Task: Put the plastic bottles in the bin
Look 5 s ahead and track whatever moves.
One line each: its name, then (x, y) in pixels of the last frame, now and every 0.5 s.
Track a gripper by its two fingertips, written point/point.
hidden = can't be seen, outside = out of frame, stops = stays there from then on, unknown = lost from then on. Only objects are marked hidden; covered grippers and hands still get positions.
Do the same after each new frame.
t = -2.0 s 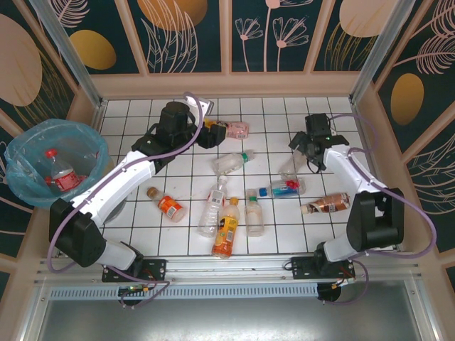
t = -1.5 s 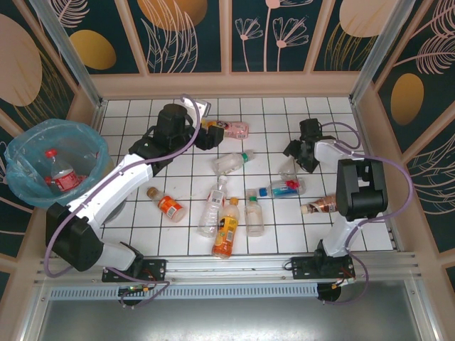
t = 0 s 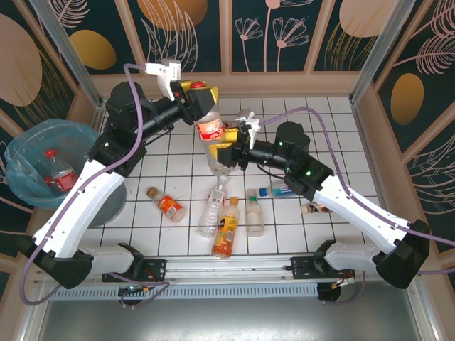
clear cola bottle with red label: (213, 132) (209, 131) hidden hidden hidden hidden hidden hidden hidden (74, 167) (74, 167)
robot's left gripper: (205, 83)/(216, 87) (178, 77)/(184, 78) (16, 77)/(29, 70) (24, 122)/(34, 115) (50, 153)/(58, 148) (58, 163)/(65, 158) (27, 152)/(50, 136) (55, 134)/(61, 131) (92, 109)/(100, 106) (159, 118)/(171, 119) (164, 130)/(179, 133)
robot's right gripper: (211, 147)/(216, 137) (200, 153)/(212, 132) (186, 152)/(198, 131) (169, 174)/(179, 151) (157, 187)/(167, 164) (152, 190)/(162, 167) (150, 192)/(160, 168) (146, 187)/(159, 164) (188, 167)/(211, 160) (207, 202)/(224, 201) (201, 208)/(221, 210)

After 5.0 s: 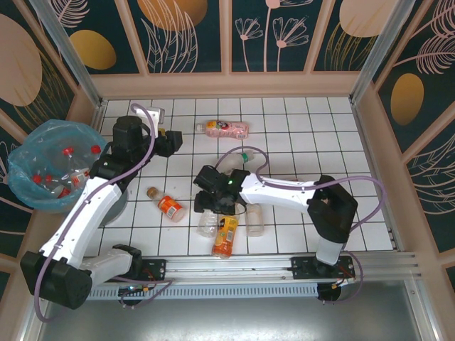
clear water bottle with white cap and red-white label: (213, 207) (203, 206) (201, 202) (195, 188) (188, 175) (183, 164) (182, 164) (152, 137) (85, 131) hidden hidden
small bottle with orange label and brown cap: (167, 205) (167, 205) (166, 204) (163, 204) (160, 204) stops
robot's left gripper: (164, 130)/(179, 133) (161, 133)/(178, 136) (159, 133)/(176, 136) (154, 126)/(172, 129) (157, 106)/(174, 106) (165, 121)/(176, 122) (172, 129)/(176, 129) (139, 111)/(145, 110) (19, 92)/(31, 87) (48, 102)/(59, 99) (56, 133)/(65, 130)
robot's right gripper: (201, 208)/(221, 210) (191, 209)/(214, 210) (191, 211)/(213, 212) (196, 205)/(209, 204) (185, 189)/(197, 184) (180, 179)/(191, 172) (179, 181)/(189, 172) (172, 182)/(196, 163) (172, 180)/(194, 158) (166, 191)/(187, 167) (174, 194)/(195, 170)

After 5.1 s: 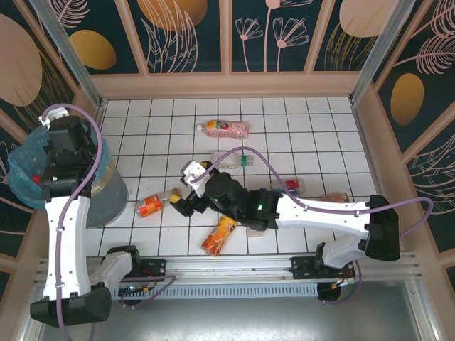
robot's left gripper: (58, 140)/(67, 136) (34, 132)/(61, 119) (61, 114)/(70, 111) (83, 154)/(86, 153) (81, 152)/(83, 149) (45, 121)/(52, 113) (64, 103)/(71, 98) (164, 101)/(175, 101) (216, 127)/(226, 131) (222, 138)/(232, 143) (223, 140)/(234, 145)
robot's right gripper: (174, 195)/(195, 170) (174, 196)/(194, 171) (170, 196)/(189, 171) (169, 199)/(188, 174) (169, 201)/(188, 175) (169, 201)/(187, 175) (170, 172)/(193, 153) (215, 149)/(240, 144) (250, 179)/(273, 179) (243, 208)/(267, 209) (248, 221)/(269, 221)

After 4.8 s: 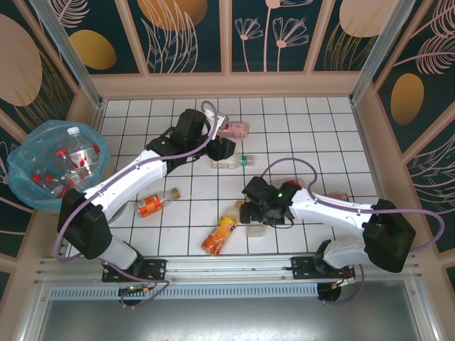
clear bottle with green neck and translucent cap: (254, 214) (257, 212) (259, 205) (250, 177) (234, 161) (223, 146) (141, 127) hidden hidden hidden hidden
robot's left gripper: (223, 140)/(234, 145) (223, 140)/(234, 145) (224, 129)/(237, 134) (230, 120)/(243, 123) (235, 134)/(245, 136) (230, 127)/(238, 129) (93, 76)/(107, 71) (18, 106)/(33, 97) (11, 148)/(24, 139) (18, 162)/(40, 147) (23, 144)/(33, 137)
robot's right gripper: (246, 217)/(269, 218) (250, 220)/(266, 221) (254, 215)/(268, 216) (246, 188)/(258, 187) (232, 172)/(244, 169) (225, 170)/(244, 164) (202, 153)/(226, 139) (189, 167)/(210, 148) (186, 172)/(206, 152) (171, 184)/(192, 161) (161, 194)/(181, 168)

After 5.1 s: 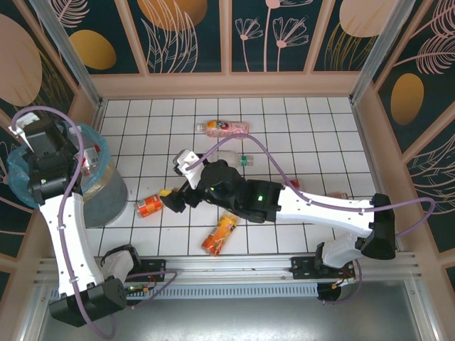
orange juice bottle with orange cap: (223, 229) (223, 229) (223, 229) (223, 229) (225, 226) (226, 223) (227, 220) (222, 180) (219, 169) stops
robot's left gripper: (36, 147)/(45, 141) (65, 119)/(73, 115) (145, 104)/(155, 103) (178, 127)/(194, 131) (170, 127)/(189, 133) (167, 126)/(186, 132) (168, 125)/(187, 131) (202, 107)/(214, 115) (217, 119)/(223, 127) (221, 126)/(224, 131) (222, 128)/(224, 131)
robot's right gripper: (163, 190)/(185, 165) (222, 153)/(248, 148) (271, 156)/(293, 161) (226, 211)/(250, 215) (211, 231)/(235, 236) (215, 227)/(232, 232) (219, 223)/(233, 226) (213, 190)/(224, 187) (211, 180)/(220, 174) stops

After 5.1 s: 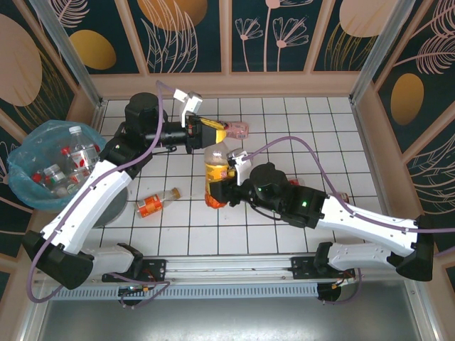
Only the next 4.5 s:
clear water bottle with white cap and red-white label: (83, 151) (83, 151) hidden (83, 151) (87, 151) hidden hidden hidden (92, 156) (92, 156)
orange juice bottle with orange cap: (216, 170) (209, 152) (130, 115) (55, 158) hidden hidden hidden hidden (78, 173) hidden
robot's left gripper: (222, 128)/(224, 130) (209, 114)/(212, 116) (97, 79)/(104, 77) outside (27, 137)/(33, 132) (42, 128)/(48, 125) (51, 153)/(57, 149) (53, 157)/(60, 152) (24, 137)/(41, 126) (60, 133)/(61, 132)
robot's right gripper: (209, 183)/(218, 176) (207, 179)/(230, 167) (198, 165)/(223, 149) (178, 179)/(199, 156) (171, 187)/(190, 162) (167, 196)/(185, 169) (165, 201)/(183, 174) (157, 204)/(174, 176) (153, 206)/(169, 178) (150, 206)/(167, 177)

